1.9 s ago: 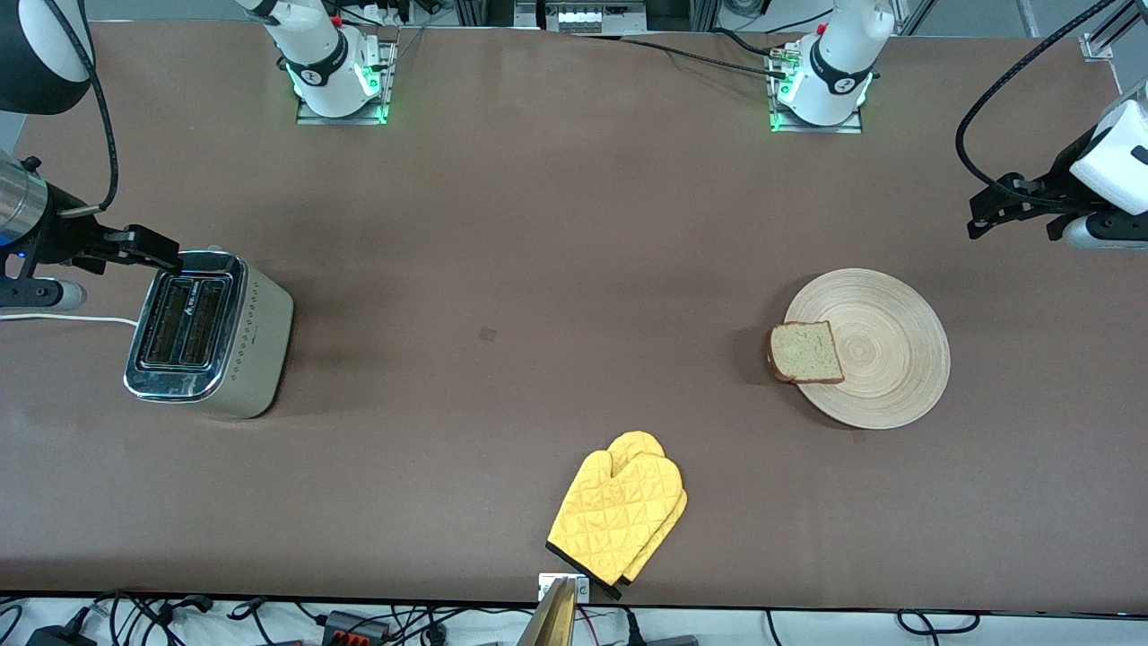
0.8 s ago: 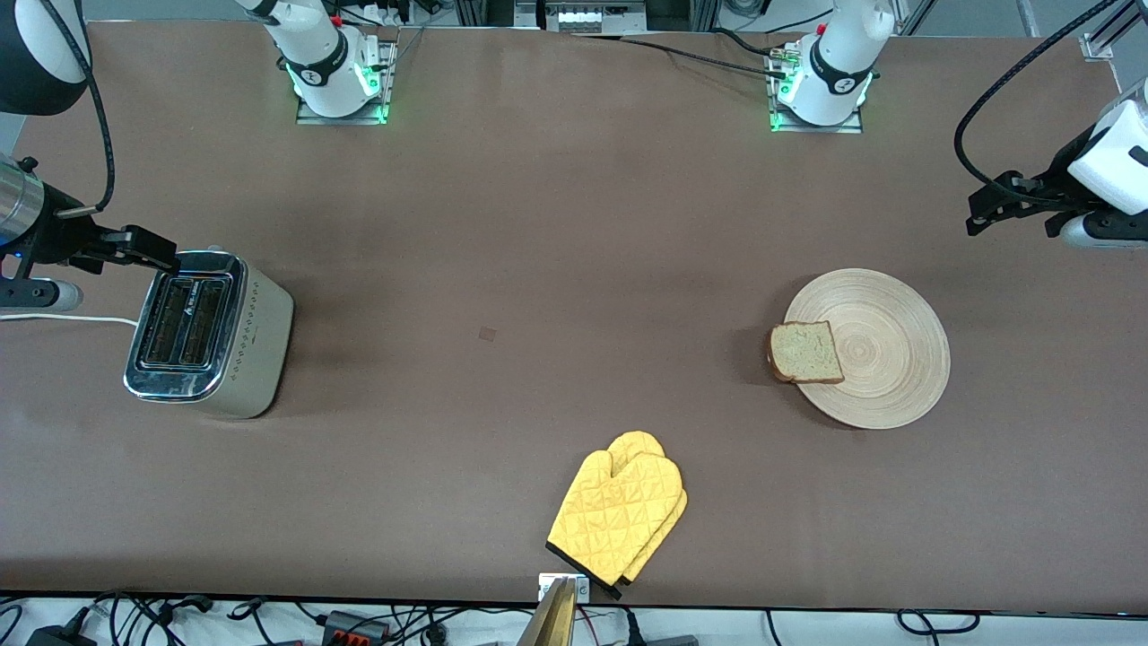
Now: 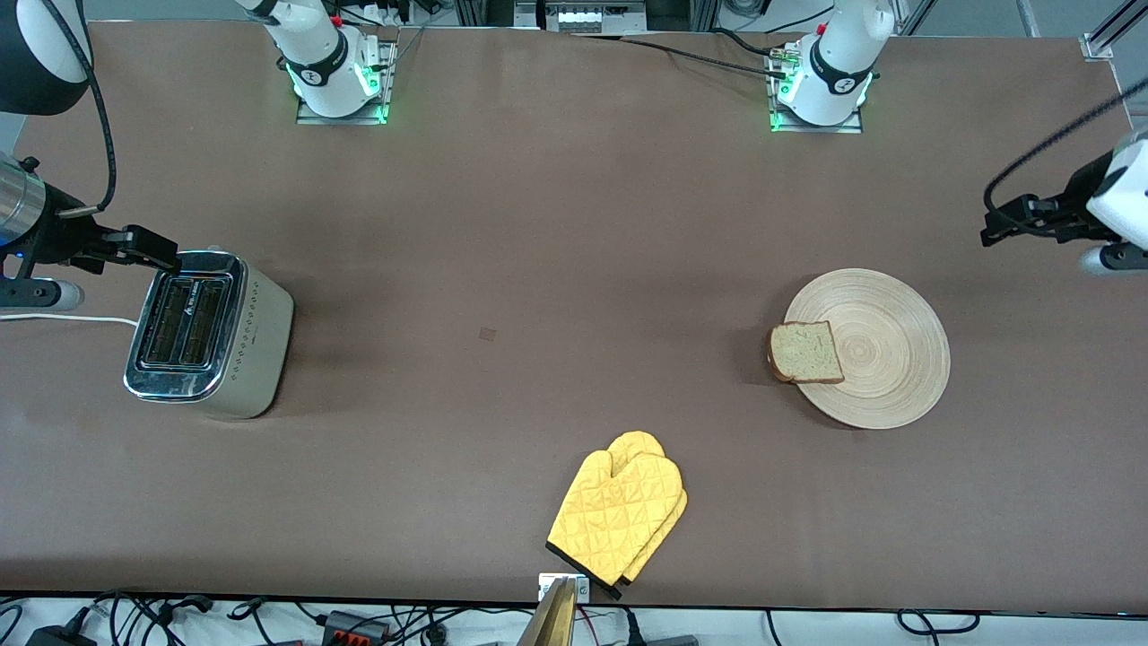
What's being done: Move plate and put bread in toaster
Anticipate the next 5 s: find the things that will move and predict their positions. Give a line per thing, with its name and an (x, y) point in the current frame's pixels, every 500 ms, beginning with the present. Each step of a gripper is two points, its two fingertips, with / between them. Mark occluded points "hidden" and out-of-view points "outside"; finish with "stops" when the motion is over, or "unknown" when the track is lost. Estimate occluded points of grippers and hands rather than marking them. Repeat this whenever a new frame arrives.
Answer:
round wooden plate: (866, 348) (866, 348) (866, 348) (866, 348) (866, 349) (866, 350) (849, 346) (803, 334) (712, 332) (629, 341) (558, 341)
slice of bread: (805, 352) (805, 352) (805, 352) (805, 352) (805, 353) (805, 353) (788, 346) (740, 324) (651, 314) (565, 331) (495, 339)
robot's left gripper: (987, 239)/(1055, 237) (1047, 285)/(1103, 287) (1041, 322)/(1055, 330) (988, 340)/(989, 347) (946, 353)/(941, 356) (919, 353)/(918, 356) (916, 349)/(916, 350) (864, 353)/(864, 354) (765, 352)/(765, 354) (678, 357)/(679, 359) (610, 352)/(611, 353)
robot's right gripper: (105, 267)/(175, 269) (106, 265)/(176, 267) (107, 264)/(177, 266) (107, 264)/(177, 266) (107, 264)/(177, 266) (107, 263)/(176, 265) (106, 263)/(176, 264) (110, 254)/(178, 256) (110, 253)/(179, 255) stops

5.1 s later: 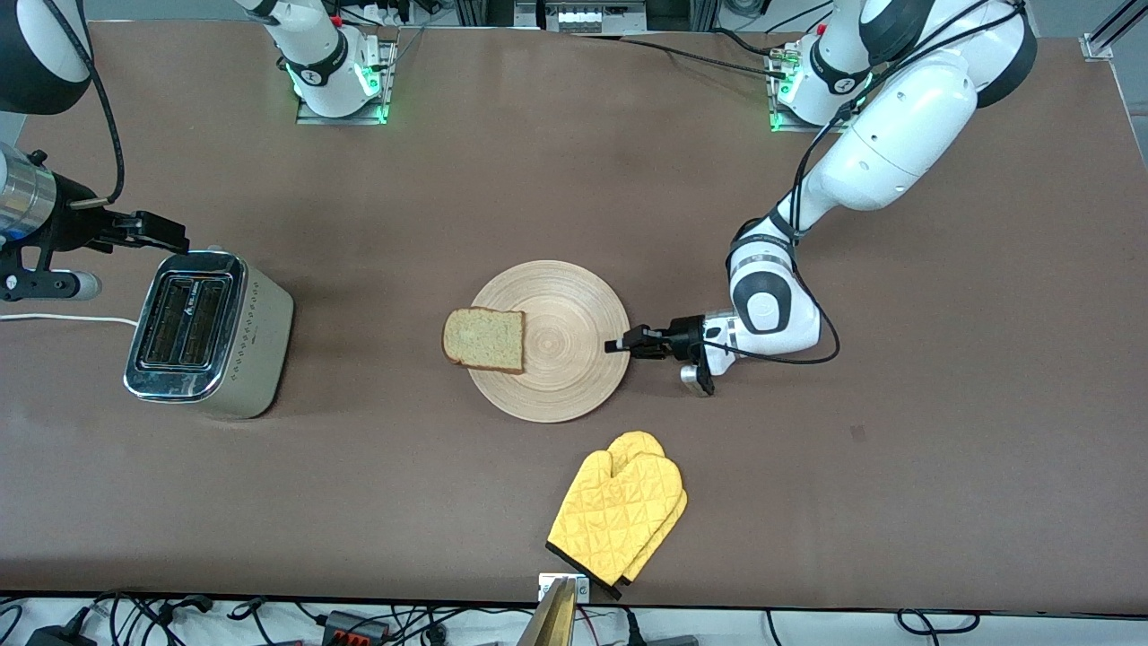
robot's left gripper: (604, 348)/(605, 350) (599, 344)/(605, 349) (670, 345)/(678, 364) (783, 319)/(783, 347) (897, 274)/(902, 305) (962, 258)/(1004, 286) (986, 255)/(1053, 266) (999, 253)/(1071, 254) (990, 243)/(1060, 245) (989, 238)/(1058, 241) (987, 235)/(1056, 237)
robot's right gripper: (115, 246)/(183, 248) (120, 245)/(187, 247) (148, 253)/(210, 253) (248, 294)/(293, 294) (327, 318)/(367, 320) (381, 327)/(418, 332) (402, 331)/(435, 340) (428, 333)/(460, 341) (439, 335)/(466, 340) (454, 341)/(460, 342) (453, 343)/(457, 344)

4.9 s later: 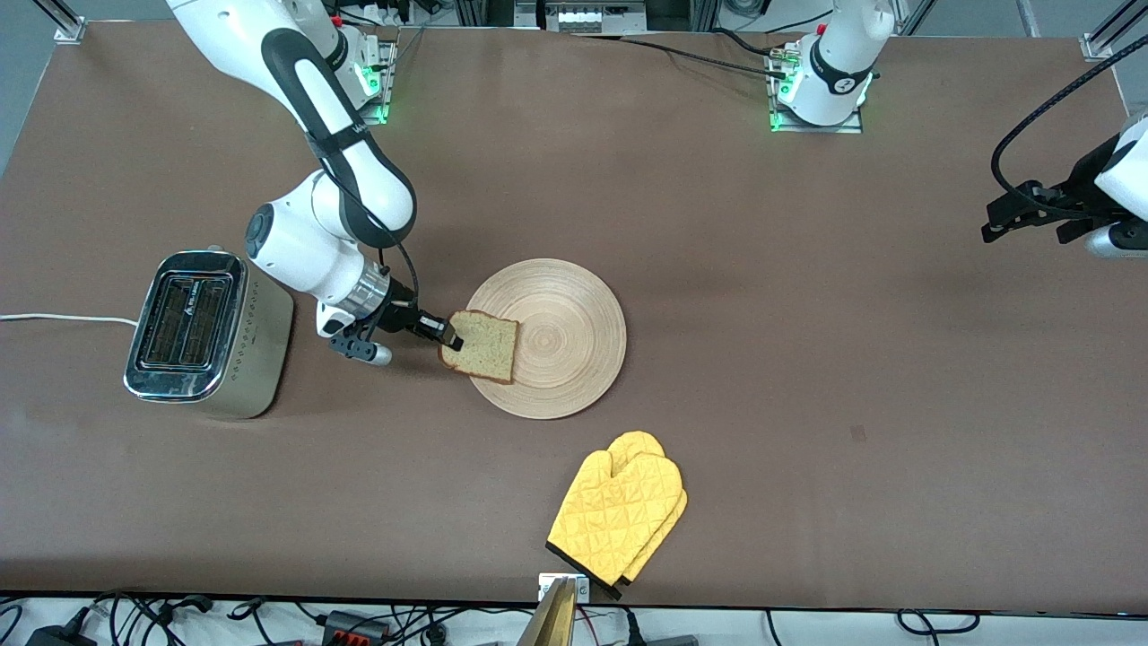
slice of bread: (479, 346) (407, 319) (266, 271) (182, 262) (163, 294) (167, 323) (176, 332) stops
robot's right gripper: (454, 344)/(458, 345) (379, 323)/(384, 323) (239, 276)/(245, 275) (137, 267)/(145, 267) (133, 307)/(140, 307) (140, 328)/(148, 329) (144, 350)/(152, 350) (170, 354)/(177, 354) (153, 348)/(160, 349) (151, 357)/(159, 358) (164, 342)/(172, 343)

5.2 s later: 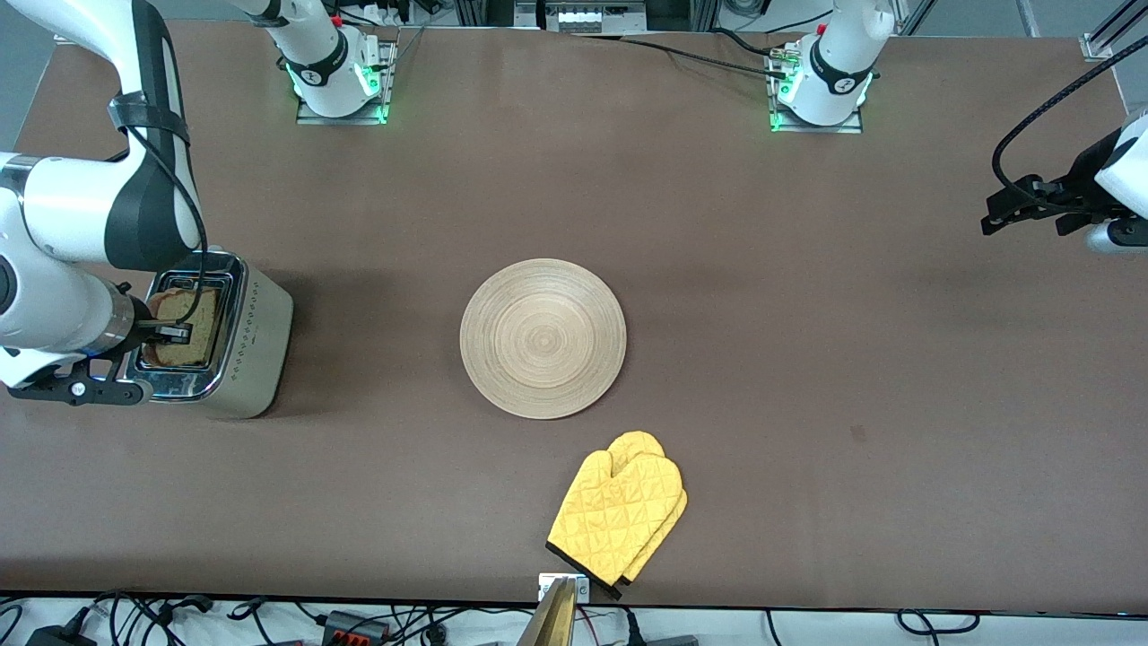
robot's left gripper: (987, 228)/(1056, 229) (987, 228)/(1056, 229) (988, 228)/(1056, 229) (988, 228)/(1057, 229) (988, 228)/(1057, 229) (993, 227)/(1063, 229) (968, 216)/(1043, 221) stops
robot's right gripper: (159, 335)/(167, 336) (162, 336)/(169, 337) (156, 334)/(175, 335) (119, 281)/(185, 289) (122, 253)/(189, 258) (124, 256)/(187, 261) (111, 260)/(172, 268) (80, 261)/(143, 268) (92, 269)/(155, 274) (98, 252)/(162, 258) (96, 256)/(160, 262)

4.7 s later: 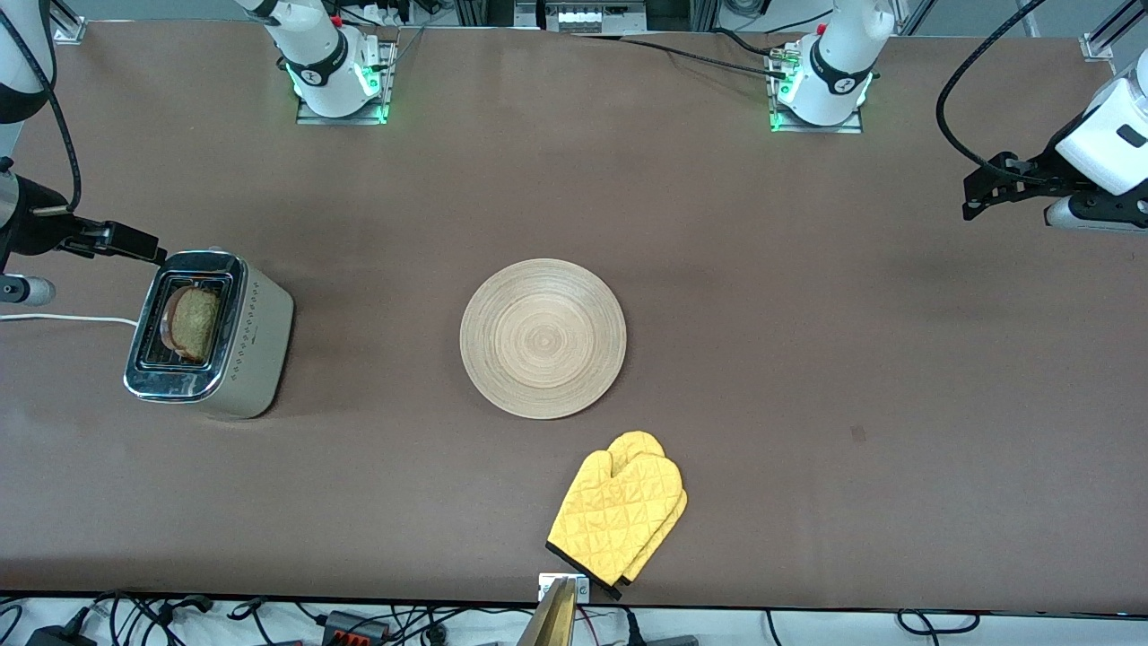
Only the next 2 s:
robot's right gripper: (97, 251)/(161, 258) (92, 260)/(156, 267) (93, 231)/(158, 237) (56, 262)/(129, 269) (52, 262)/(125, 269)

